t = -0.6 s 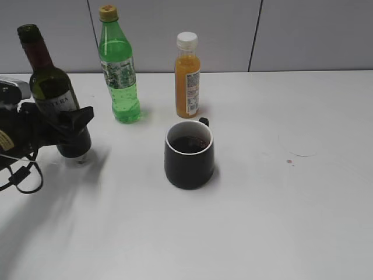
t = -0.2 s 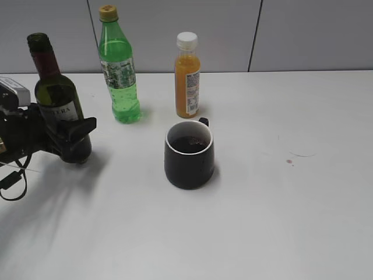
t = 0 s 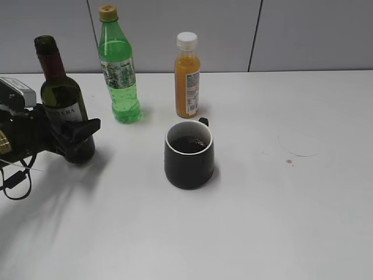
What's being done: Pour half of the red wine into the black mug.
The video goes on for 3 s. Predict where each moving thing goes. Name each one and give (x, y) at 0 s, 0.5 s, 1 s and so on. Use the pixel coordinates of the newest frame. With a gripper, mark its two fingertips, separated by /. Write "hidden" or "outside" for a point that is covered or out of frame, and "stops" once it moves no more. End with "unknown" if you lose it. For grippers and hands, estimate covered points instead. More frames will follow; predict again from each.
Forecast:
robot's left gripper: (74, 105)/(94, 119) (77, 109)/(96, 122) (74, 105)/(99, 120) (38, 40)/(70, 59) outside outside outside

